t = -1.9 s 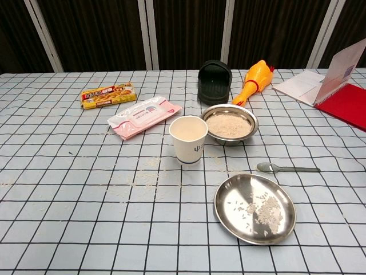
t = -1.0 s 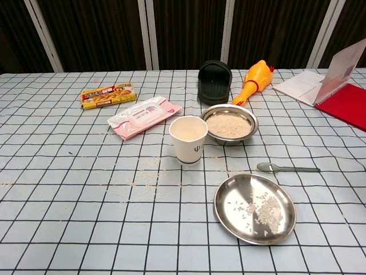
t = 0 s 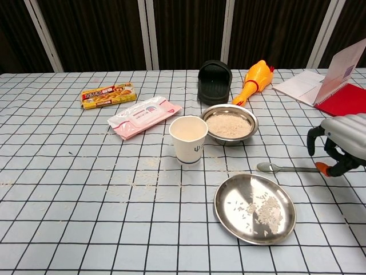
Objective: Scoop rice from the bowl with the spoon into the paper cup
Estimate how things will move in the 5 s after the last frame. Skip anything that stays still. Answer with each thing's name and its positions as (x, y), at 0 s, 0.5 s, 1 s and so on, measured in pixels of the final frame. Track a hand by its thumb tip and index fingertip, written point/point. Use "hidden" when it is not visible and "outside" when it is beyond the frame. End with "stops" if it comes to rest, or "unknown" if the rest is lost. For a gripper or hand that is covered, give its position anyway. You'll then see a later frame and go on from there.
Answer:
clear plastic spoon: (284, 168) (284, 168) (284, 168) (284, 168) (285, 168) (287, 165) (290, 152) (290, 113) (262, 112) (252, 109) (249, 106)
silver robot hand: (317, 164)/(312, 154) (315, 168)/(311, 159) (313, 170)/(309, 162) (311, 173)/(308, 166) (309, 173)/(307, 167) (310, 170)/(310, 165) (316, 157)/(315, 151) (317, 116)/(317, 109) (287, 107)/(285, 101) (272, 102)/(269, 96) (265, 100)/(262, 94)

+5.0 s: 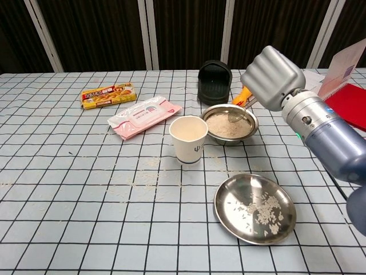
clear plastic spoon: (249, 105) (244, 115) (242, 122) (243, 123) (244, 122) (244, 122) (246, 119) (248, 122) (248, 118) (243, 111) (234, 109)
silver robot hand: (265, 99)/(262, 93) (258, 113)/(256, 107) (258, 122)/(257, 115) (260, 122)/(260, 115) (263, 121)/(263, 115) (266, 122)/(266, 116) (269, 120)/(270, 114) (271, 123)/(272, 117) (271, 120)/(273, 114) (269, 113)/(270, 107) (261, 111)/(263, 105)

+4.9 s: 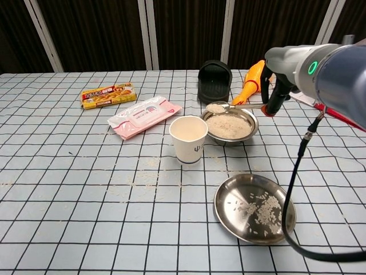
clear plastic spoon: (236, 107) (224, 120) (209, 126) (194, 123) (193, 116) (198, 110) (200, 113) (199, 112) (200, 100) (226, 106) (271, 162)
white paper cup: (189, 140) (189, 140) (189, 140) (183, 139) stops
silver robot hand: (264, 108)/(265, 103) (252, 122)/(253, 115) (236, 128)/(237, 121) (219, 121)/(219, 114) (219, 111)/(217, 104) (224, 102)/(222, 96) (223, 102)/(220, 96) (221, 99)/(217, 94) (225, 89)/(222, 83) (253, 99)/(251, 91) (299, 156)/(296, 148)

